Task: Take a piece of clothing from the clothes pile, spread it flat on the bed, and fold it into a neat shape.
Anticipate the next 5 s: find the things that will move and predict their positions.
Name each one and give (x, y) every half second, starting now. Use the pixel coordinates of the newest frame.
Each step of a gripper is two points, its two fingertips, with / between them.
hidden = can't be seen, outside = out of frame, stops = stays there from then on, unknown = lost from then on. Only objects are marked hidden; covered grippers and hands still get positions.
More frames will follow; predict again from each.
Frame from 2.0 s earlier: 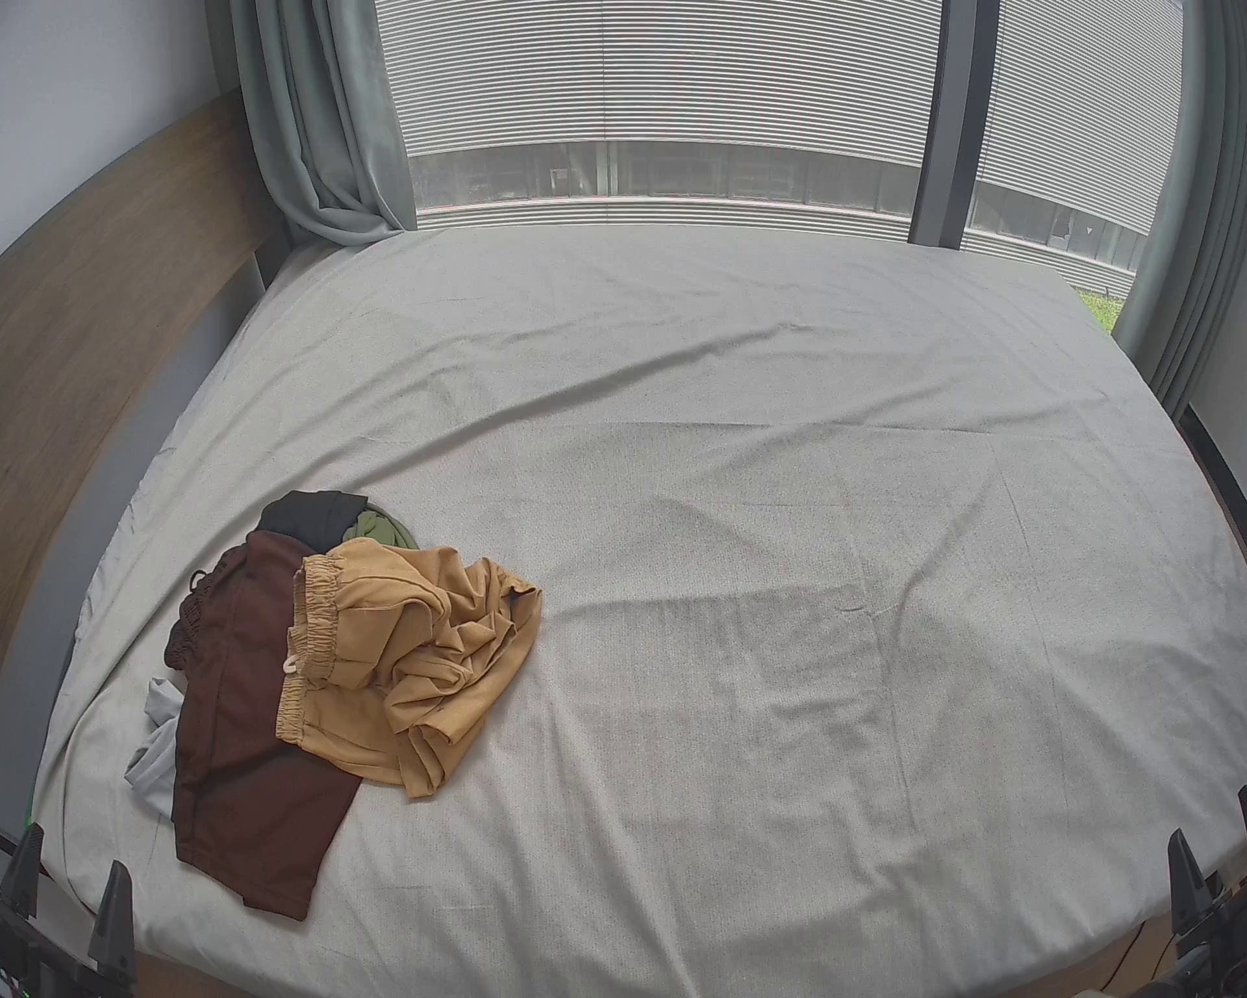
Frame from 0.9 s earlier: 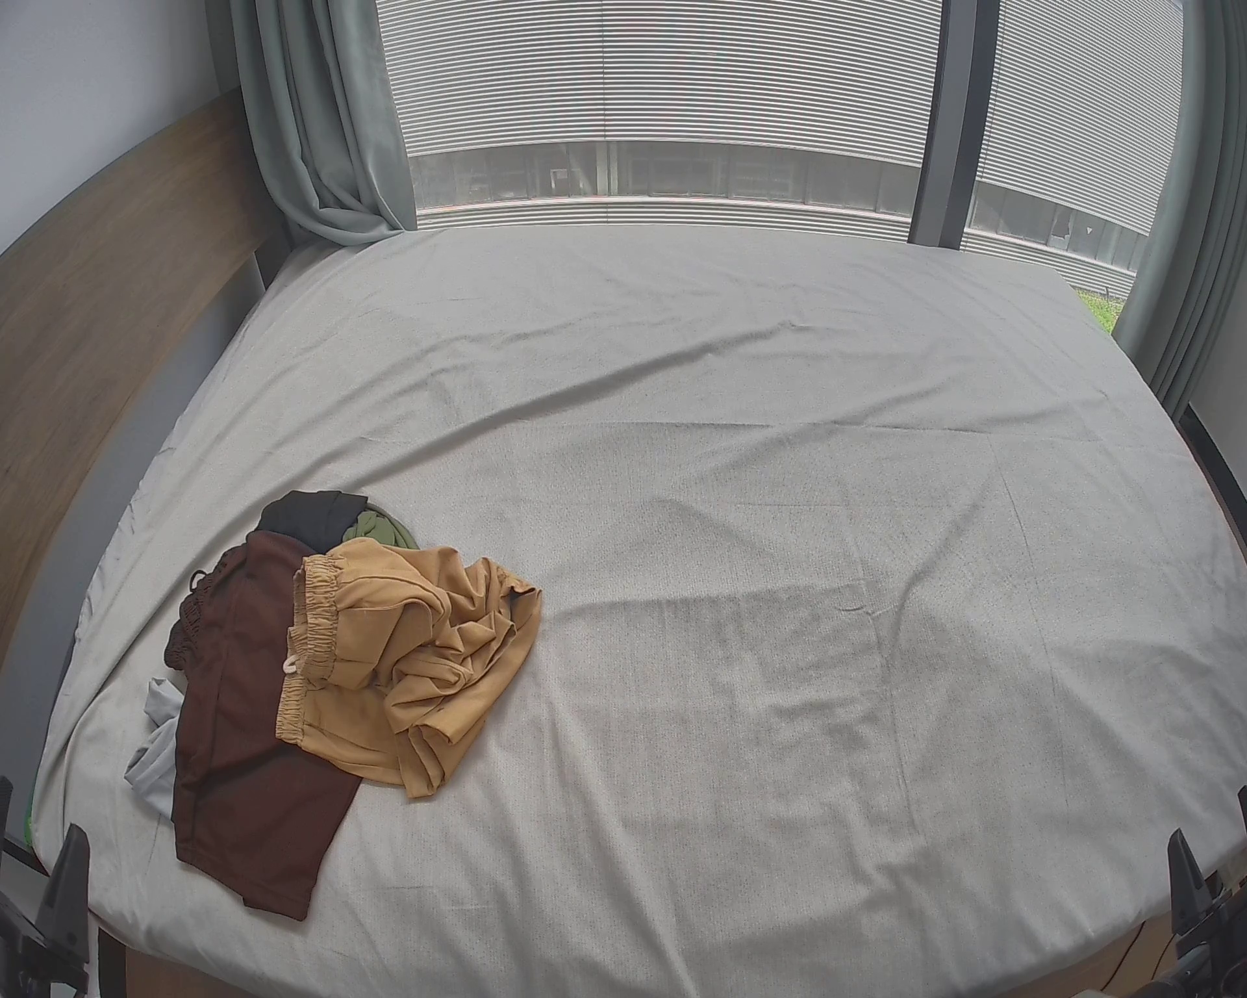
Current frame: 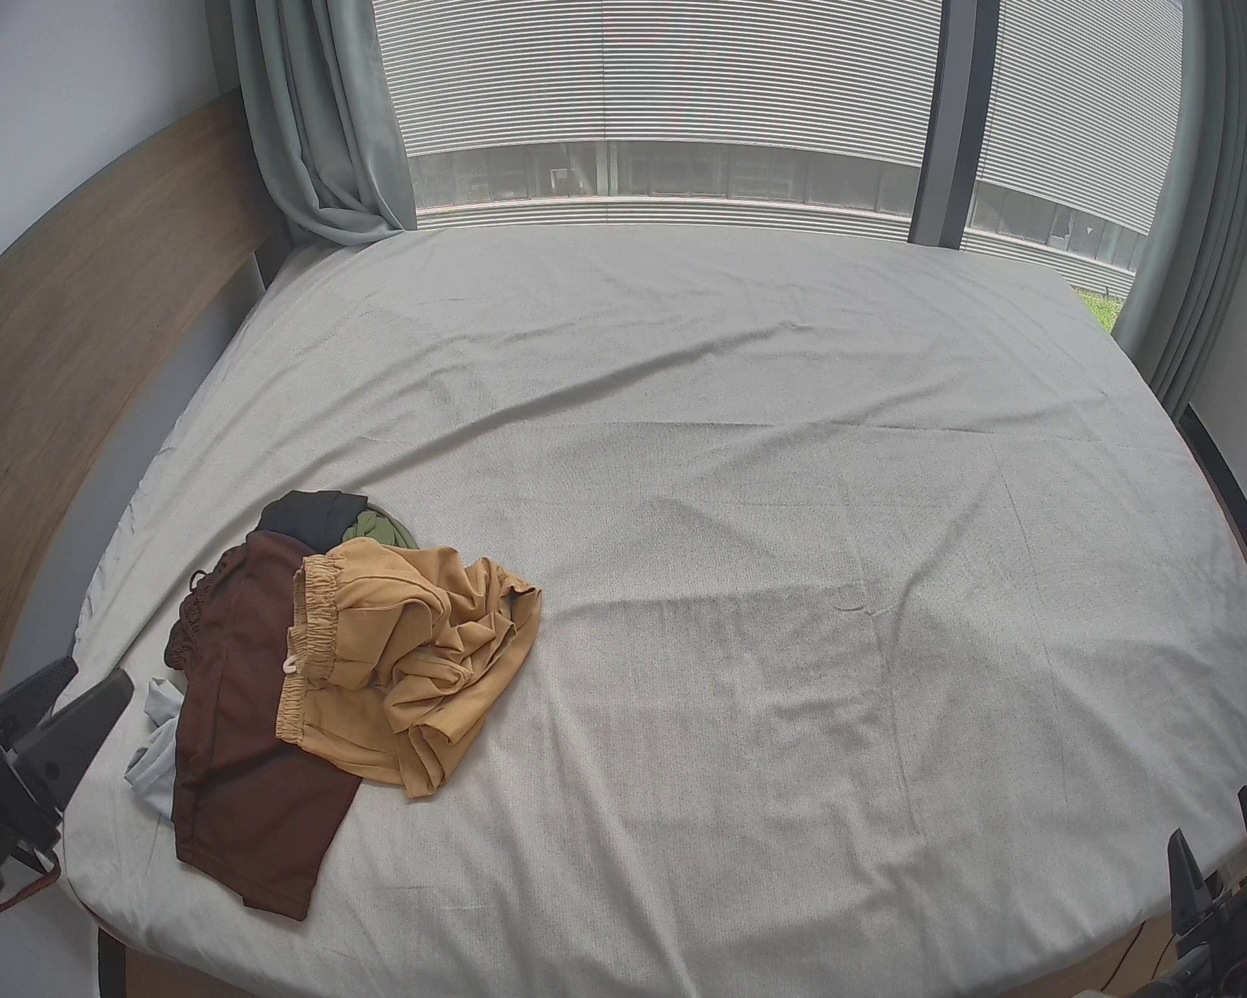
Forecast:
robot's left gripper: (78, 655)/(129, 670) (143, 617)/(205, 613) (188, 615)/(248, 598) (236, 602)/(294, 583) (259, 606)/(311, 584) (289, 595)/(337, 575) (318, 604)/(361, 586) (343, 592)/(381, 570) (356, 591)/(394, 573) (374, 598)/(376, 597) (365, 562)/(367, 560)

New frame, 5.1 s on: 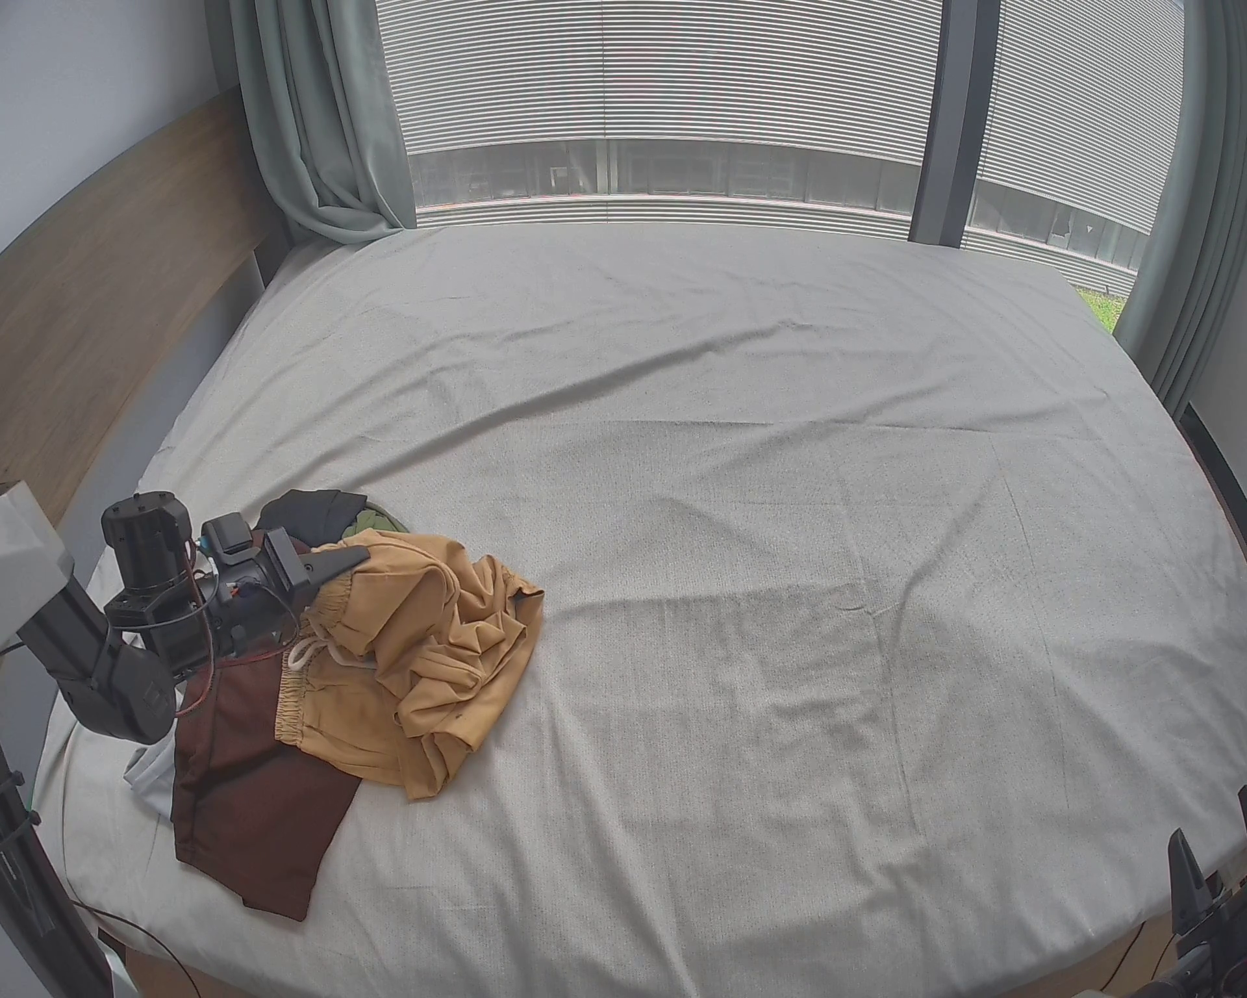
tan drawstring shorts: (405, 657) (422, 646) (439, 635) (465, 622) (532, 602) (620, 587) (666, 598) (753, 620) (840, 642) (889, 638) (828, 654)
robot's left gripper: (360, 548)/(362, 544) (368, 497)/(369, 493) (392, 466)/(393, 460) (425, 416)/(426, 409) (500, 355)/(501, 346) (578, 322)/(580, 312) (710, 348)/(712, 338) (873, 376)/(876, 367) (986, 365)/(988, 357) (1020, 301)/(1022, 291) (836, 436)/(839, 428)

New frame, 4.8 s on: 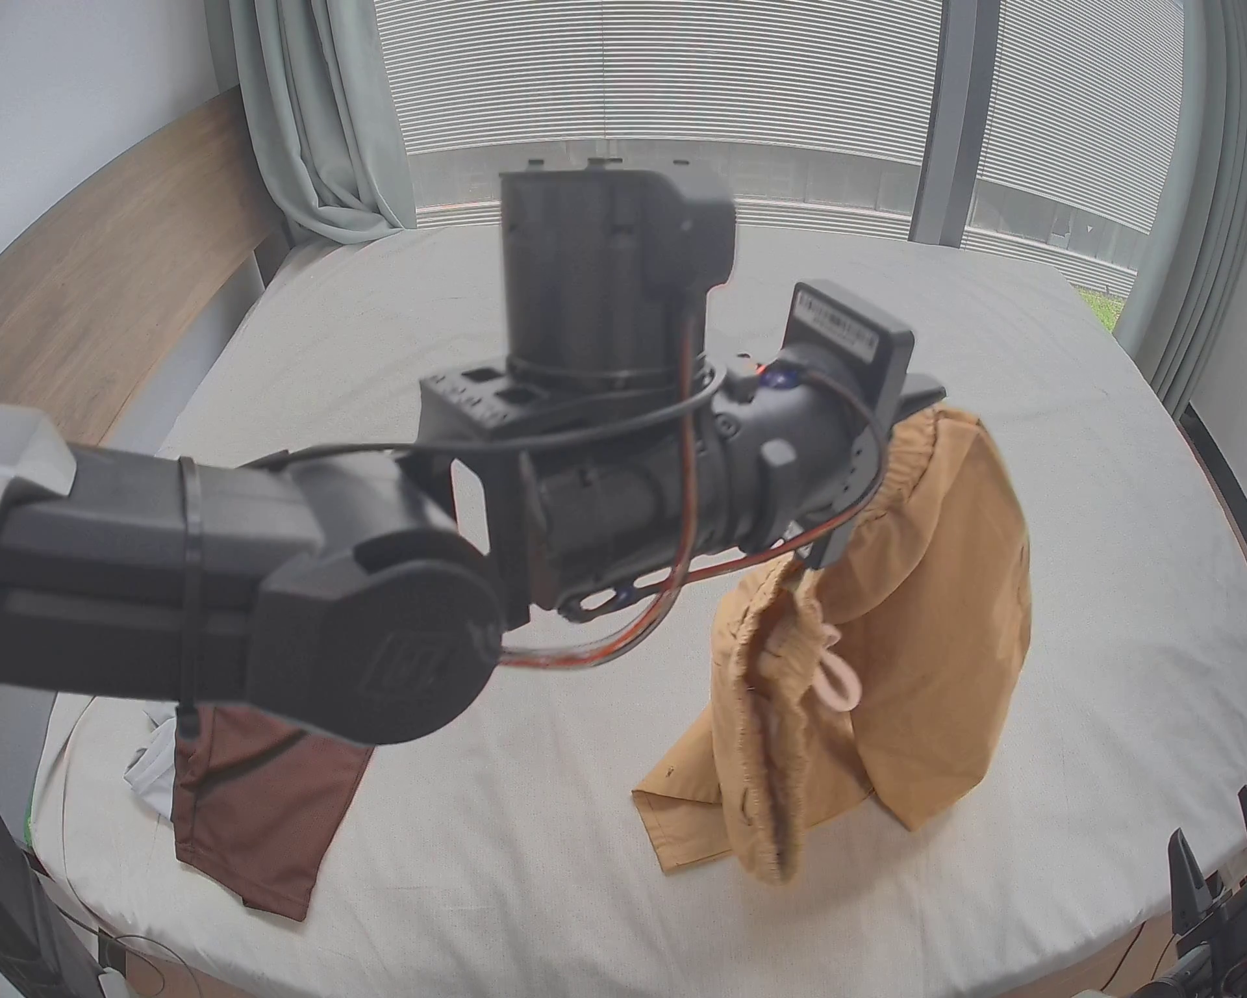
tan drawstring shorts: (869, 647) (768, 665) (737, 684) (710, 703) (687, 722) (672, 729) (662, 732) (653, 738) stops
robot's left gripper: (917, 408)/(920, 399) (729, 448)/(732, 441) (638, 513)/(641, 508) (551, 563)/(553, 560) (480, 640)/(483, 639) (442, 637)/(445, 637) (415, 640)/(418, 641) (401, 671)/(405, 672) (413, 665)/(417, 666) (414, 657)/(418, 658) (414, 646)/(418, 646)
robot's right gripper: (1182, 826)/(1245, 785) (1182, 826)/(1245, 785) (1182, 826)/(1245, 785) (1182, 826)/(1245, 785) (1182, 826)/(1245, 785) (1182, 826)/(1245, 785) (1182, 826)/(1245, 785) (1181, 827)/(1245, 785) (1182, 825)/(1246, 784) outside (1195, 591)/(1232, 562)

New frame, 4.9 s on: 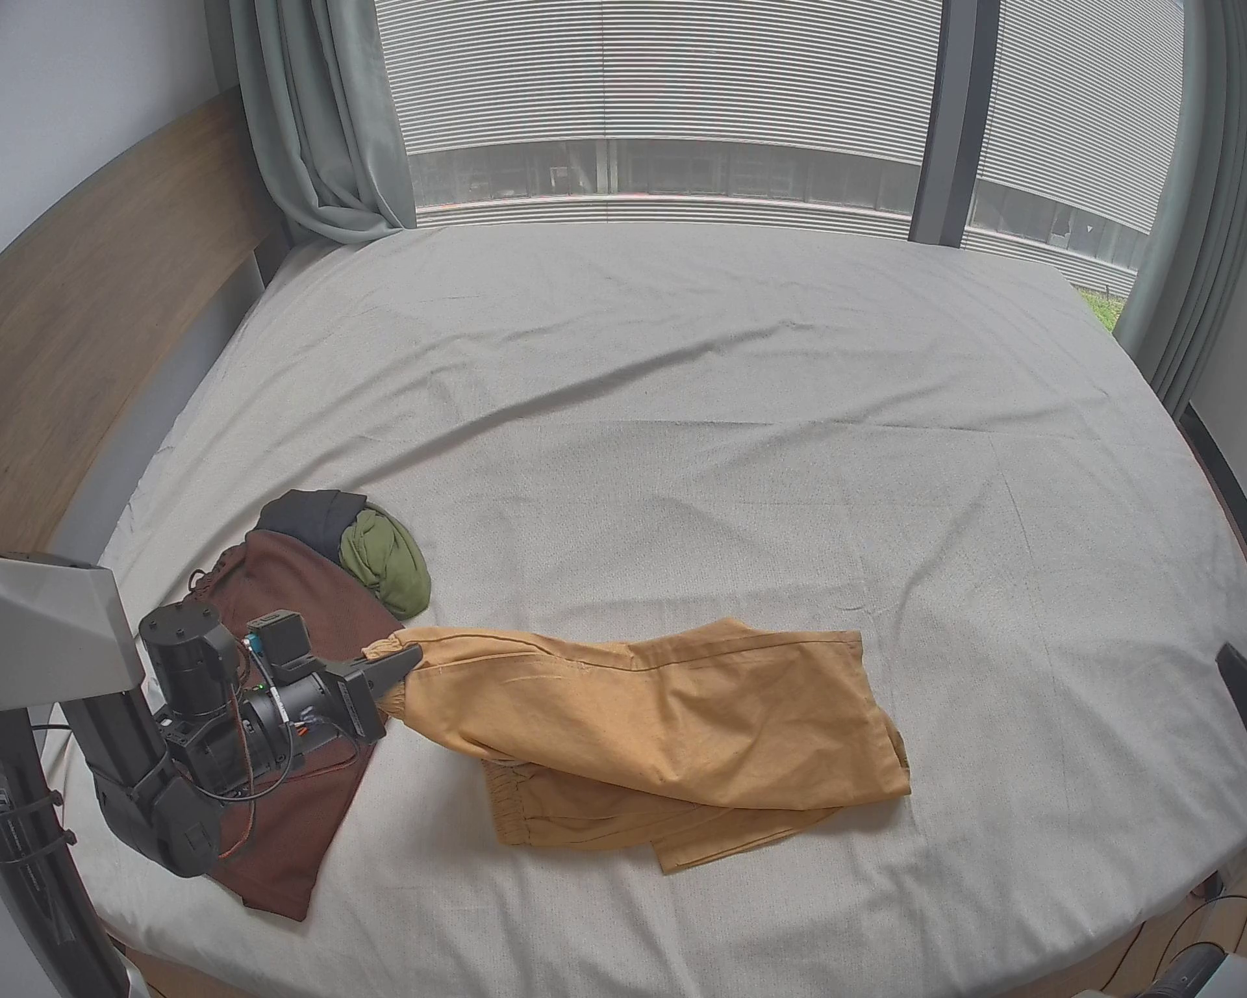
robot's right gripper: (1216, 619)/outside (1089, 544)/(1133, 537) (1022, 528)/(1071, 529) (974, 552)/(1025, 559) (937, 573)/(988, 586) (893, 595)/(942, 612) (857, 635)/(905, 654) (828, 650)/(873, 673) (816, 653)/(847, 680) (837, 660)/(855, 684) (850, 636)/(867, 660)

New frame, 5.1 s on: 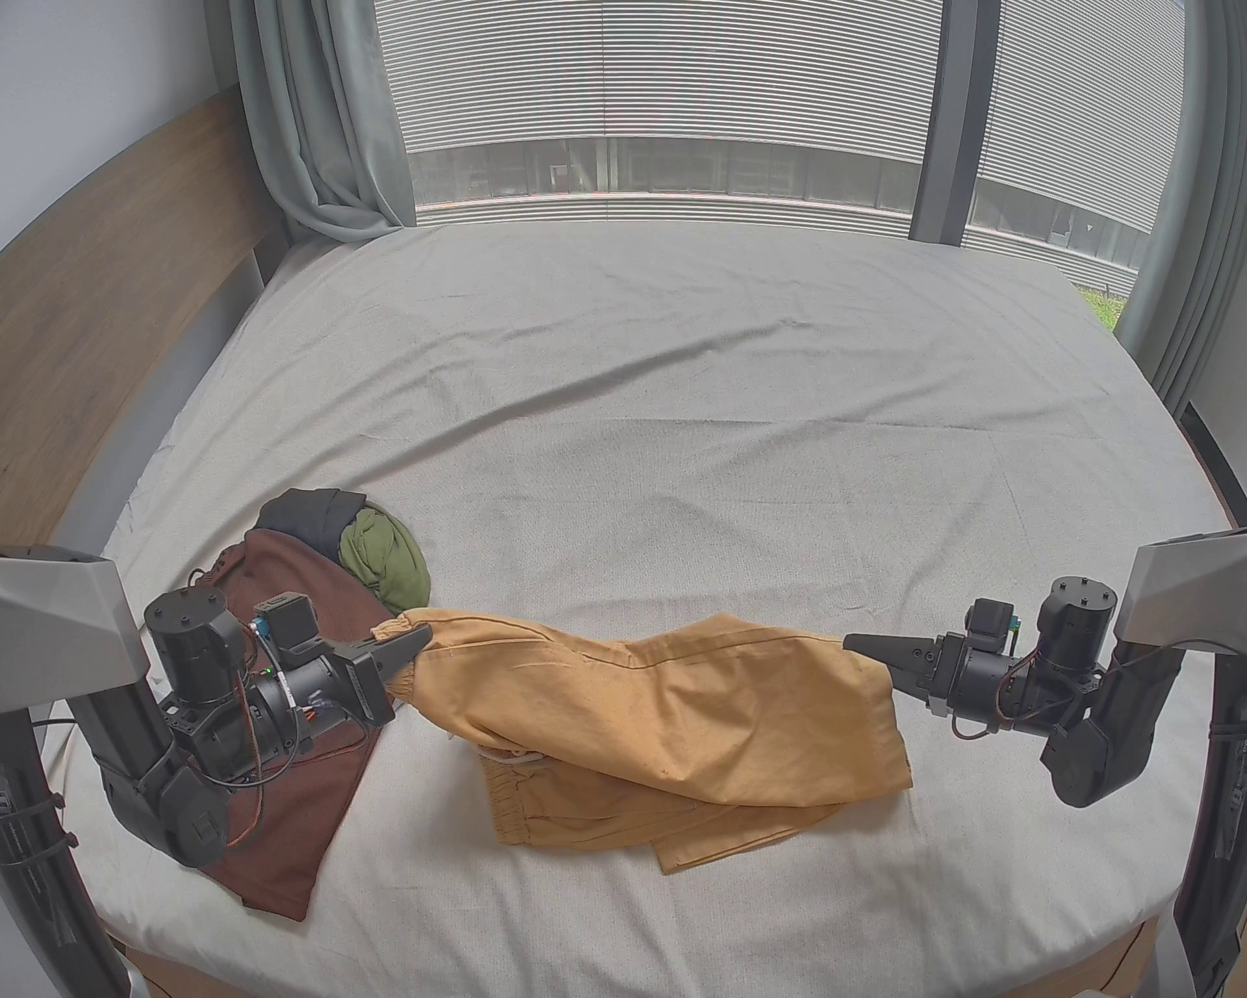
tan drawstring shorts: (655, 729) (655, 731) (655, 739) (653, 743) (653, 743) (655, 743) (655, 741) (655, 741) (657, 737) (651, 711) (644, 703)
robot's left gripper: (424, 628)/(428, 629) (425, 630)/(429, 631) (426, 635)/(430, 636) (424, 640)/(427, 641) (425, 643)/(428, 644) (426, 645)/(430, 646) (426, 645)/(430, 646) (427, 647)/(431, 649) (431, 637)/(435, 638) (424, 565)/(427, 565) (424, 559)/(427, 560)
robot's right gripper: (847, 639)/(863, 663) (849, 665)/(851, 669) (841, 736)/(842, 736) (821, 778)/(822, 778) (814, 727)/(837, 734) (813, 680)/(836, 693) (785, 653)/(813, 666) (797, 653)/(801, 655) (813, 642)/(814, 643) (832, 638)/(833, 638) (819, 637)/(843, 636)

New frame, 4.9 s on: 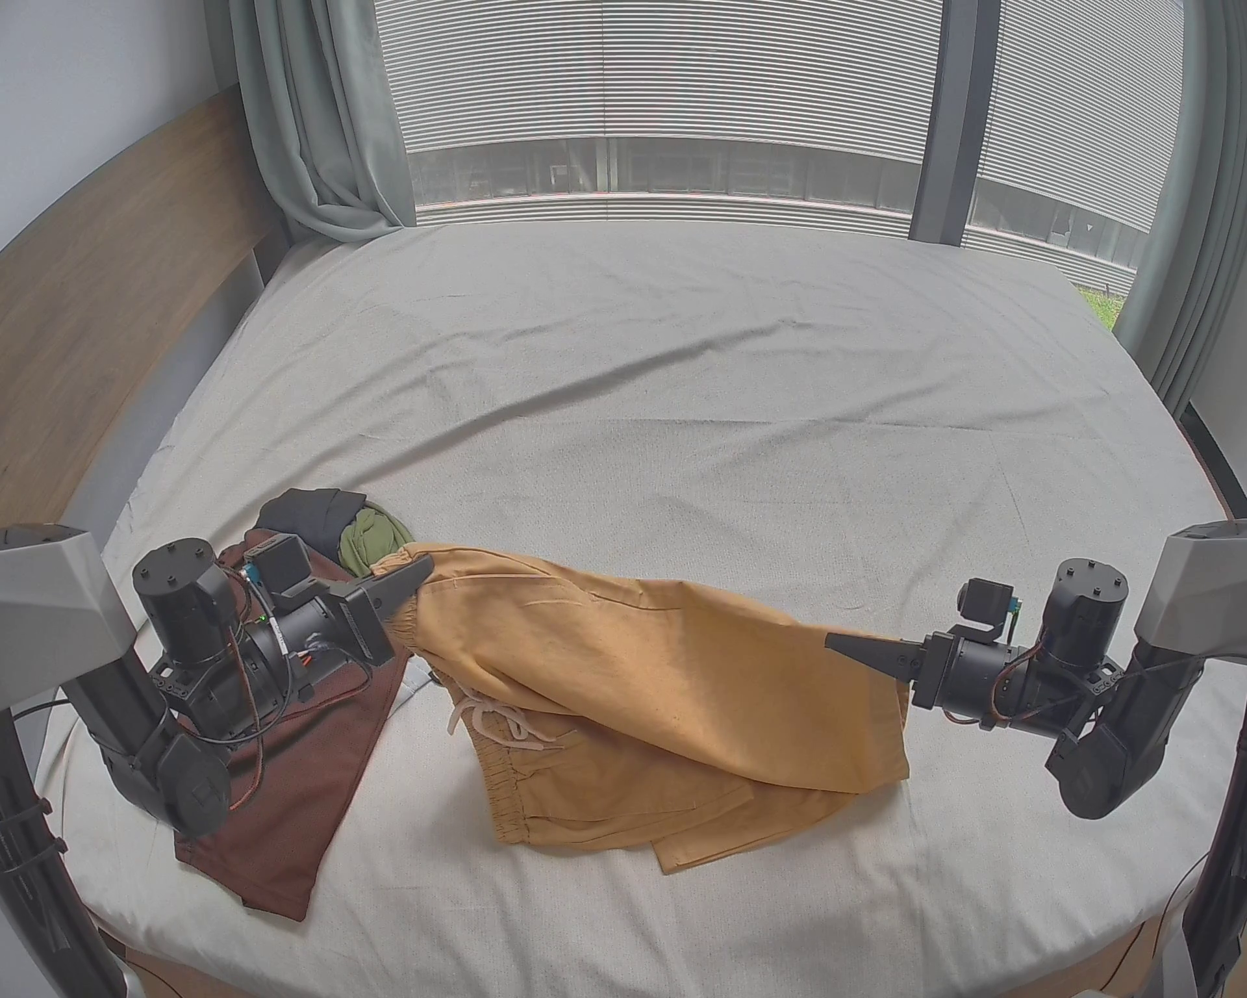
tan drawstring shorts: (645, 702) (641, 708) (642, 705) (643, 690) (644, 667) (645, 645) (648, 628) (654, 615) (659, 603) stops
robot's left gripper: (424, 559)/(427, 560) (425, 561)/(429, 561) (427, 564)/(430, 564) (424, 557)/(428, 558) (423, 542)/(426, 542) (404, 473)/(407, 473) (396, 454)/(400, 454) (388, 447)/(391, 447) (375, 444)/(378, 444) (367, 445)/(371, 445) (357, 444)/(360, 444)
robot's right gripper: (826, 635)/(841, 635) (800, 647)/(830, 643) (797, 597)/(824, 608) (807, 617)/(808, 618) (829, 602)/(830, 602) (863, 539)/(864, 539) (896, 484)/(896, 485) (926, 444)/(926, 445) (943, 430)/(943, 430) (953, 425)/(953, 426) (960, 422)/(960, 423)

